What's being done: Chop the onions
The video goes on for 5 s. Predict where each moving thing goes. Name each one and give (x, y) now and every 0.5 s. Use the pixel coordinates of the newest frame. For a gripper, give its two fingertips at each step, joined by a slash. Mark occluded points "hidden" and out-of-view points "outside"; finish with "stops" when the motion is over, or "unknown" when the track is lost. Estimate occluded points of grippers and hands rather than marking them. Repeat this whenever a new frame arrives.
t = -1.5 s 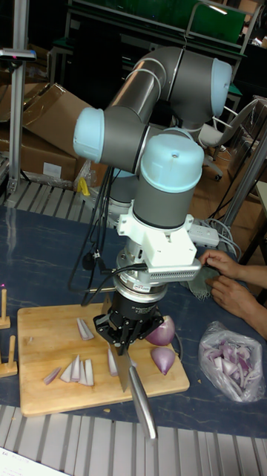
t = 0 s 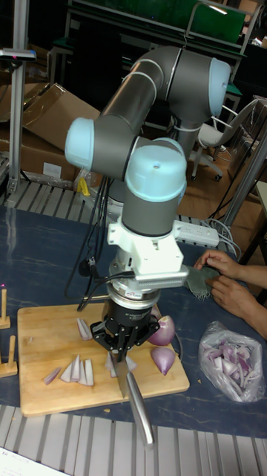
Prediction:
steel kitchen knife: (126, 375) (114, 365) (108, 358) (122, 360) (135, 362) (143, 363) (146, 366) (148, 369) (150, 369) stops
red onion slice: (112, 365) (100, 355) (91, 348) stops
thin onion sliver: (114, 364) hidden hidden (99, 336) stops
black two-finger gripper: (117, 362)/(121, 361) (107, 352)/(110, 352) (102, 344)/(105, 344) (115, 346)/(118, 345) (126, 348)/(129, 347) (133, 350)/(137, 349) (136, 354)/(139, 353) (138, 358)/(142, 357) stops

